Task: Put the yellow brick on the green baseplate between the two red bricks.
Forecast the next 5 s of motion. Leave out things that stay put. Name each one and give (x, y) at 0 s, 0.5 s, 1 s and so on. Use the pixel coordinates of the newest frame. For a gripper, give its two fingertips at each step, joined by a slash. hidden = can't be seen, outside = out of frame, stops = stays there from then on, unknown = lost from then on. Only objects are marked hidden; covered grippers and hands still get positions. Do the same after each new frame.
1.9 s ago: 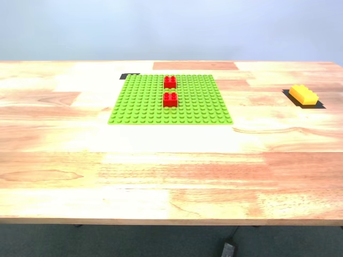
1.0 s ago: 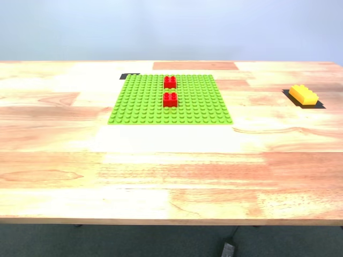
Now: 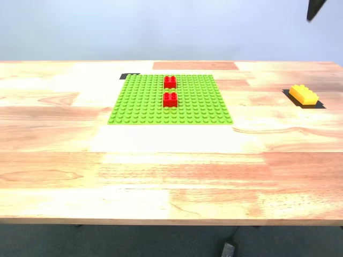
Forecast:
yellow brick: (304, 95) (304, 95) (304, 95) (304, 95) (304, 94) (282, 87) (224, 72) (176, 64) (172, 82) (171, 88) (170, 90)
right gripper: (309, 21)/(342, 20) (302, 68)/(334, 66) (293, 85)/(322, 83) (290, 97)/(314, 94) (295, 98)/(314, 93) (275, 91)/(290, 84) (221, 78)/(229, 71) (177, 72)/(179, 65) (173, 89)/(174, 82) (171, 94)/(173, 87) (171, 96)/(173, 89)

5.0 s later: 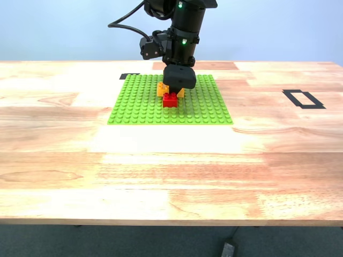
right gripper: (171, 96)/(173, 89) (169, 95)/(171, 87) (173, 84)/(174, 79) (173, 85)/(174, 81) (173, 87)/(173, 84) (173, 82)/(174, 79) (175, 67)/(176, 64) outside outside outside outside

